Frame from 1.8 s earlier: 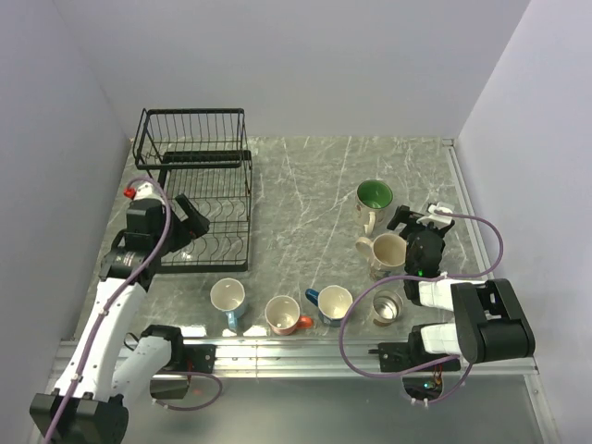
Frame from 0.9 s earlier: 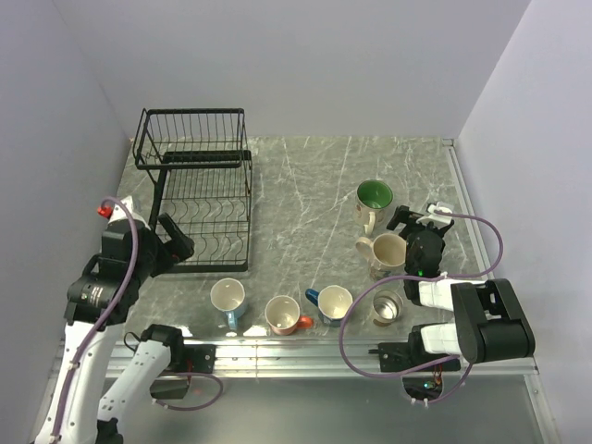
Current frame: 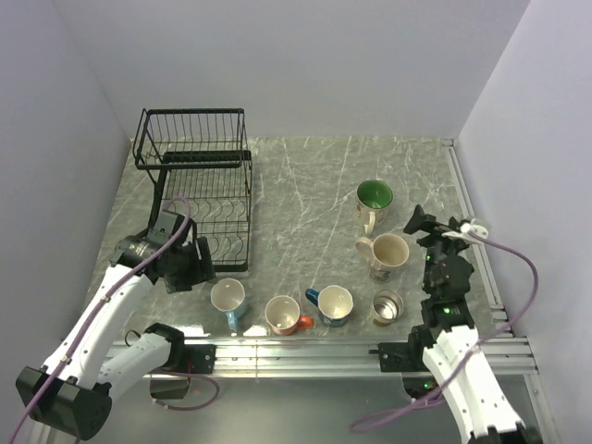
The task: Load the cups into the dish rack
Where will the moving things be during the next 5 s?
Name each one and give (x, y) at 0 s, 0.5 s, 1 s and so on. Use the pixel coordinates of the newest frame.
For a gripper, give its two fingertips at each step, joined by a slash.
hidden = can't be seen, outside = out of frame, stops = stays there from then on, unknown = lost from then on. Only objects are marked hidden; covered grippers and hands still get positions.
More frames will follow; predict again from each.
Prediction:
light blue mug: (229, 300) (231, 297) (230, 287) (233, 256) (255, 203) (268, 179) (268, 176) (264, 178) (261, 154) (245, 83) (221, 118)
robot's left gripper: (192, 288)/(216, 280) (208, 301)/(223, 296) (218, 300)/(219, 299) (215, 255)/(216, 255) (240, 203)/(240, 203) (256, 179)/(257, 178) (259, 184)/(259, 183) (252, 183)/(253, 183) (220, 191)/(236, 182) (168, 233)/(197, 217) (160, 252)/(193, 236)
robot's right gripper: (419, 206)/(449, 217) (436, 208)/(466, 222) (433, 219)/(466, 229) (400, 193)/(419, 202) (306, 199)/(309, 214) (278, 203)/(279, 217) (274, 195)/(273, 203) (266, 198)/(266, 201) (263, 175)/(264, 177) (242, 103)/(245, 106) (222, 145)/(227, 146)

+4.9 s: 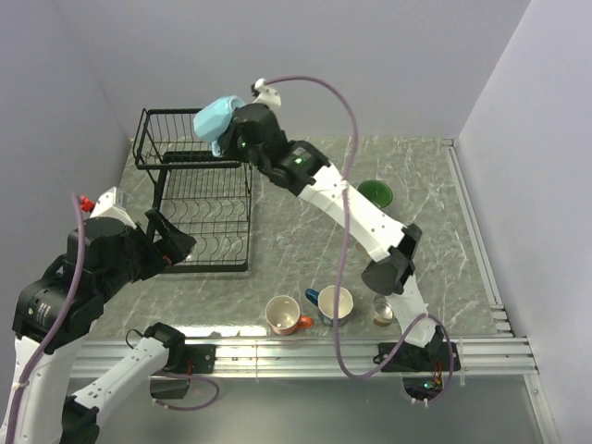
light blue mug: (220, 119) (227, 113) (224, 121) (222, 125) (221, 127) (222, 129) (222, 130) (225, 131) (229, 132) stops
robot's left gripper: (161, 254)/(194, 238) (157, 232)/(193, 217) (156, 245)/(189, 228) (162, 255)/(194, 238) (167, 260)/(199, 244) (169, 267)/(202, 252) (168, 267)/(201, 253) (168, 267)/(201, 253) (169, 264)/(202, 250) (182, 247)/(214, 233) (260, 241)/(292, 238)
robot's right gripper: (222, 139)/(226, 140) (226, 133)/(230, 134) (225, 140)/(230, 140) (226, 144)/(231, 144) (226, 145)/(230, 146) (222, 148)/(230, 148) (221, 149)/(231, 149) (211, 159)/(240, 157) (231, 165)/(264, 162) (273, 140)/(312, 142) (359, 187)/(392, 196)

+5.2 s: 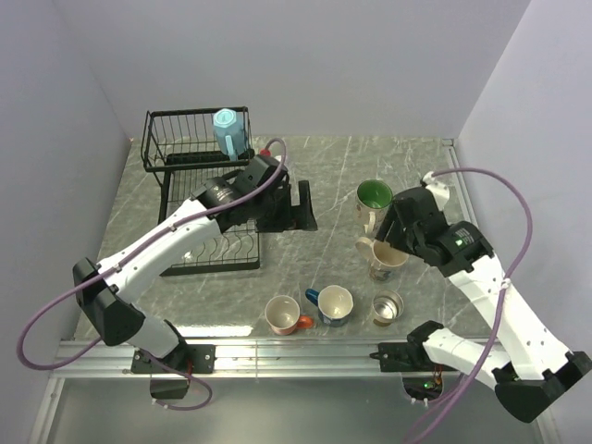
tall cream mug with blue pattern: (387, 256) (387, 256) (388, 259) (376, 255) (357, 248) (336, 235) (335, 228) (332, 226) (324, 223) (302, 229) (274, 232)
robot's left gripper: (283, 229)/(315, 226) (263, 240)/(295, 236) (248, 244)/(280, 239) (245, 236)/(275, 228) (290, 226)/(308, 206) (300, 243)/(313, 216) (304, 235)/(309, 220) (303, 232)/(307, 220) (298, 228)/(300, 218) (278, 227)/(279, 219) (253, 230)/(255, 223)
robot's right gripper: (381, 232)/(403, 241) (371, 253)/(386, 258) (375, 253)/(377, 254) (374, 253)/(374, 253) (350, 243)/(351, 243) (322, 232)/(323, 231) (313, 234)/(314, 233) (312, 233)/(313, 232) (305, 231)/(306, 231) (284, 233)/(286, 233) (256, 241)/(257, 241)

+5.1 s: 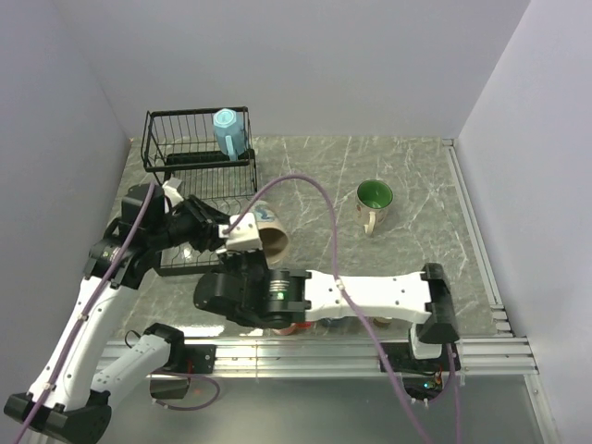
tall cream mug with blue pattern: (265, 232) (238, 251) (230, 248) (226, 247) (237, 246) (246, 245) (246, 239) (241, 231) (215, 223) (186, 215) (182, 216)
robot's left gripper: (243, 230)/(246, 223) (217, 249)/(220, 243) (210, 244)/(215, 239) (218, 241)/(222, 237) (219, 236)/(223, 233) (224, 248)/(245, 232) (216, 253)/(228, 241) (224, 246)/(227, 242) (193, 228)/(198, 225) (166, 225)/(170, 222) (169, 228)/(174, 226)
robot's right gripper: (245, 242)/(246, 241) (220, 257)/(222, 257) (213, 255)/(225, 253) (223, 268)/(251, 261) (262, 247)/(293, 242) (286, 251)/(317, 248) (320, 258)/(350, 259) (323, 259)/(353, 259) (324, 260)/(354, 260) (312, 260)/(342, 256) (319, 278)/(347, 271)

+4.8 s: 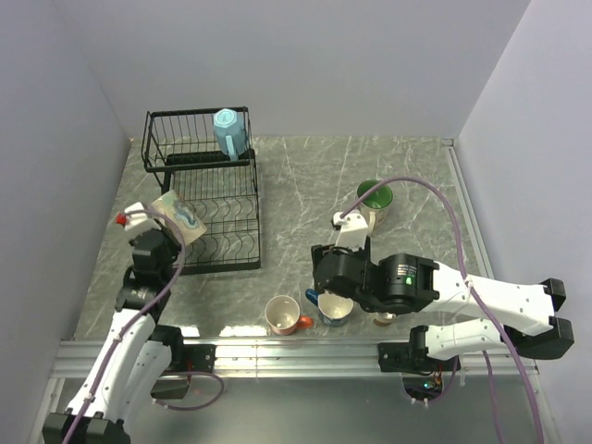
light blue mug: (229, 132) (229, 132) (229, 132) (229, 132) (229, 132) (229, 132) (229, 132) (230, 131) (231, 129) (233, 122) (235, 117)
tall cream mug with blue pattern: (179, 218) (188, 211) (192, 208) (221, 209) (224, 207) (237, 207) (238, 207) (238, 206) (238, 204) (242, 196) (244, 191)
black wire dish rack: (204, 190) (204, 190) (204, 190) (204, 190) (204, 190) (204, 190) (204, 190) (205, 188) (206, 186) (210, 180) (213, 176)
robot's left gripper: (163, 232)/(168, 229) (175, 223)/(180, 222) (180, 225)/(185, 224) (189, 227)/(206, 226) (187, 225)/(215, 226) (202, 221)/(232, 225) (206, 217)/(236, 220) (235, 235)/(235, 235) (238, 243)/(238, 243) (246, 223)/(246, 223) (248, 222)/(248, 222)
robot's right gripper: (316, 271)/(344, 265) (321, 282)/(348, 276) (321, 284)/(347, 278) (319, 285)/(345, 280) (320, 286)/(347, 283) (320, 285)/(347, 281) (326, 284)/(351, 281) (329, 283)/(353, 282) (338, 286)/(362, 286) (344, 289)/(367, 290) (339, 290)/(363, 289)

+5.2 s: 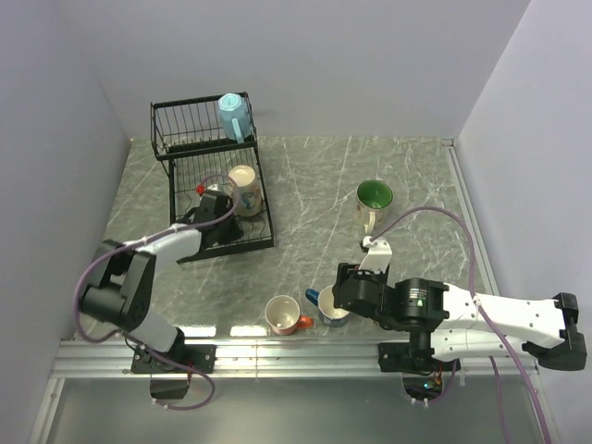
floral mug with green interior: (373, 203) (373, 203) (373, 203) (373, 203) (373, 203) (373, 203) (363, 198) (337, 189) (307, 171) (291, 175) (277, 180)
robot's left gripper: (242, 234)/(242, 234) (212, 220)/(240, 211) (206, 231)/(233, 221) (201, 243)/(228, 233) (200, 249)/(226, 237) (189, 260)/(214, 244) (206, 252)/(226, 236) (249, 233)/(258, 216) (262, 230)/(261, 213) (269, 226)/(270, 209) (268, 212)/(268, 197)
robot's right gripper: (335, 288)/(359, 287) (345, 248)/(373, 252) (363, 185)/(388, 192) (369, 219)/(391, 222) (366, 218)/(384, 220) (371, 220)/(375, 221) (365, 213)/(370, 214) (337, 203)/(341, 205) (305, 188)/(307, 191) (289, 193)/(290, 197) (277, 196)/(278, 200)

